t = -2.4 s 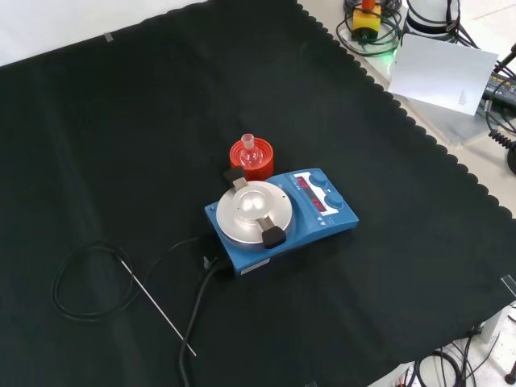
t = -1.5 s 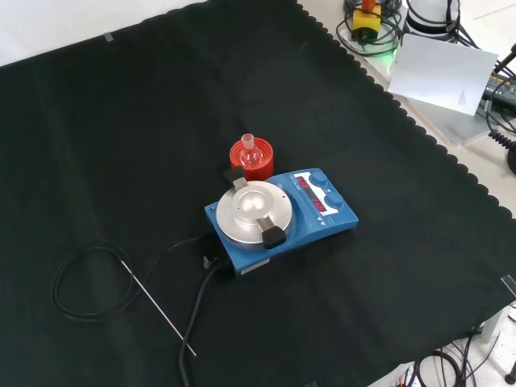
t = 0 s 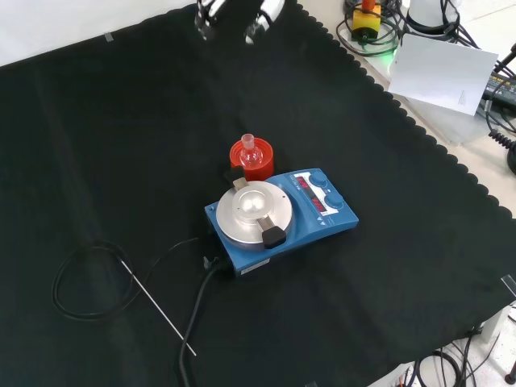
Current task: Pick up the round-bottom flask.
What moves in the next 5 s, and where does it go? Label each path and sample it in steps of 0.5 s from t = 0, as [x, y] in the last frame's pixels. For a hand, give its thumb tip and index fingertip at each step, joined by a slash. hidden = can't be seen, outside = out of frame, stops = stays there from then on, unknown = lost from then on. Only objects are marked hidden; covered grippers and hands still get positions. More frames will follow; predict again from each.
white five-fingered robot hand: [248, 41]/[207, 38] [258, 74]/[215, 71] [264, 99]/[221, 98] [265, 114]/[224, 114] [265, 129]/[227, 131] [264, 134]/[226, 135] [261, 136]/[224, 137] [260, 139]/[223, 142] [260, 146]/[225, 149] [260, 146]/[231, 150] [259, 145]/[231, 149]

